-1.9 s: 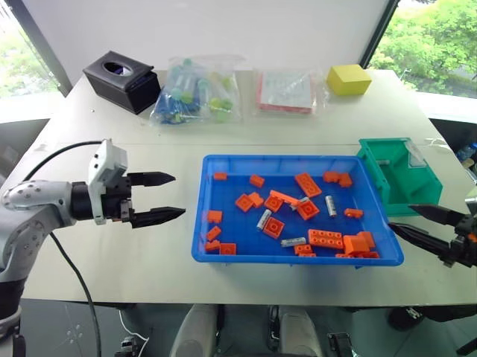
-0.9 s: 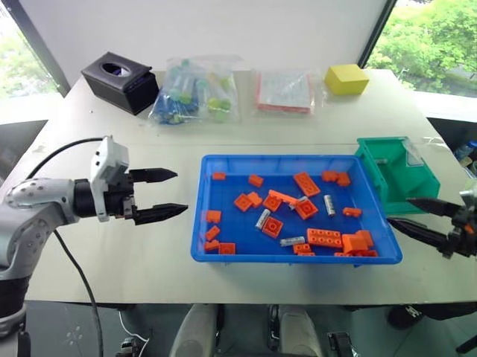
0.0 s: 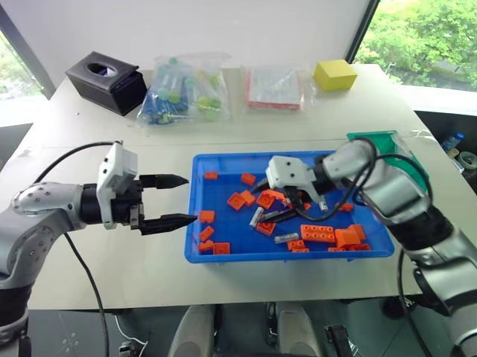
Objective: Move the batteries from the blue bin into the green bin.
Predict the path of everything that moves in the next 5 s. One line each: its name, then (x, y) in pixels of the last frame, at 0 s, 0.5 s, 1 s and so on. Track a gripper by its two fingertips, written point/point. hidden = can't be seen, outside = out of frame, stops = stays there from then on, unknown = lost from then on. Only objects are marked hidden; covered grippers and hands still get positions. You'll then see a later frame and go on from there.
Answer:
silver battery: (256, 216) (253, 217) (253, 217) (251, 217) (251, 213) (236, 192) hidden hidden hidden hidden hidden
square orange brick: (266, 225) (262, 225) (269, 234) (267, 237) stops
left gripper: (189, 181)/(198, 217) (188, 180)/(198, 215) (186, 174)/(198, 210) (186, 170)/(199, 206) (187, 174)/(199, 210) (190, 173)/(202, 209) (194, 170)/(205, 206) (198, 168)/(208, 203) (198, 166)/(208, 201) (192, 169)/(204, 205) (191, 168)/(203, 203)
right gripper: (250, 191)/(258, 221) (247, 185)/(263, 210) (240, 205)/(259, 225) (237, 209)/(253, 228) (244, 214)/(249, 222) (237, 188)/(240, 197) (275, 173)/(272, 191) (313, 157)/(304, 186) (303, 176)/(305, 216) (278, 202)/(295, 237) (269, 201)/(287, 236)

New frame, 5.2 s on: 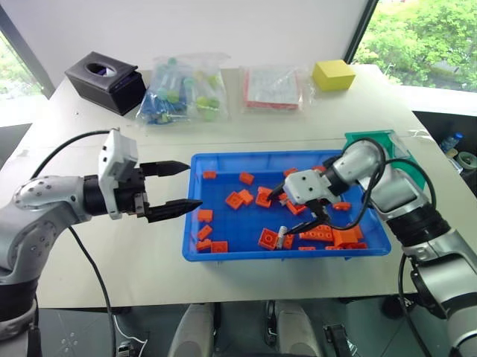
silver battery: (281, 238) (281, 238) (278, 237) (269, 232) (306, 150) (370, 155) (384, 175) hidden hidden hidden hidden
silver battery: (288, 199) (288, 199) hidden hidden (290, 199) (287, 198) (288, 198) (288, 198) (285, 196) (296, 201) (304, 197)
square orange brick: (268, 239) (268, 239) (265, 238) (227, 218) (225, 216) stops
square orange brick: (296, 205) hidden hidden hidden (298, 205) (295, 204) (296, 204) (296, 204) (296, 199) (309, 201) (317, 199)
long orange brick: (296, 179) (296, 179) (296, 179) (296, 179) (297, 180) (294, 179) (295, 179) (295, 179) hidden (276, 171) (276, 171)
small orange brick: (288, 241) (290, 241) (298, 240) stops
left gripper: (191, 167)/(203, 202) (190, 166)/(203, 201) (190, 166)/(203, 201) (190, 164)/(203, 199) (197, 168)/(208, 204) (202, 161)/(212, 196) (201, 161)/(212, 196) (200, 161)/(212, 196) (197, 159)/(209, 195) (197, 159)/(209, 195) (198, 156)/(210, 191)
right gripper: (267, 199)/(284, 234) (269, 205)/(286, 240) (260, 211)/(282, 242) (269, 226)/(274, 234) (311, 150)/(311, 158) (371, 152)/(375, 158) (334, 132)/(317, 159) (282, 186)/(285, 218) (279, 186)/(283, 210) (281, 196)/(283, 208) (287, 188)/(288, 200)

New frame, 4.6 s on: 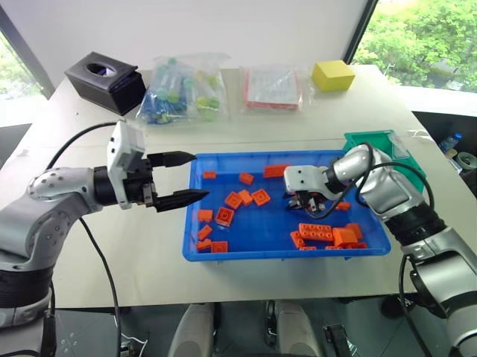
silver battery: (297, 201) (306, 196) (310, 194) (310, 194) (310, 194) (304, 193) (293, 190) (286, 189) (291, 186) (346, 171) (379, 161)
silver battery: (320, 203) (327, 201) stops
square orange brick: (309, 201) (318, 199) (322, 198) (322, 197) (322, 197) (320, 200) (317, 204) stops
left gripper: (197, 157)/(209, 192) (198, 155)/(211, 190) (202, 157)/(214, 192) (208, 161)/(218, 195) (212, 164)/(222, 198) (213, 162)/(224, 197) (214, 158)/(224, 193) (215, 158)/(225, 193) (214, 159)/(224, 193) (213, 160)/(221, 196) (212, 161)/(219, 196)
right gripper: (282, 196)/(285, 208) (288, 186)/(289, 198) (294, 181)/(294, 192) (300, 179)/(299, 186) (302, 182)/(300, 187) (298, 187)/(294, 193) (295, 189)/(291, 195) (289, 188)/(284, 195) (294, 184)/(290, 192) (350, 169)/(344, 175) (369, 161)/(363, 167)

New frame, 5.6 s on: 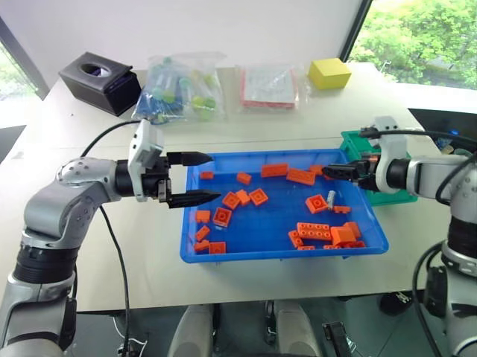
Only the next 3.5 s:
silver battery: (331, 200) (333, 201) (333, 201) hidden hidden (331, 194) (377, 135) hidden
square orange brick: (316, 204) (319, 205) (319, 205) (321, 206) (323, 210) (325, 217) (321, 216) (320, 216)
small orange brick: (342, 210) (344, 210) (344, 210) hidden (345, 215) stops
left gripper: (213, 158)/(221, 194) (215, 159)/(225, 194) (218, 160)/(228, 195) (222, 160)/(231, 195) (224, 161)/(232, 196) (223, 162)/(231, 197) (222, 161)/(230, 196) (224, 155)/(231, 190)
right gripper: (328, 166)/(322, 171) (324, 170)/(319, 176) (317, 174)/(312, 179) (321, 185)/(315, 191) (323, 192)/(317, 199) (322, 185)/(323, 201) (374, 136)/(371, 144) (379, 152)/(372, 157)

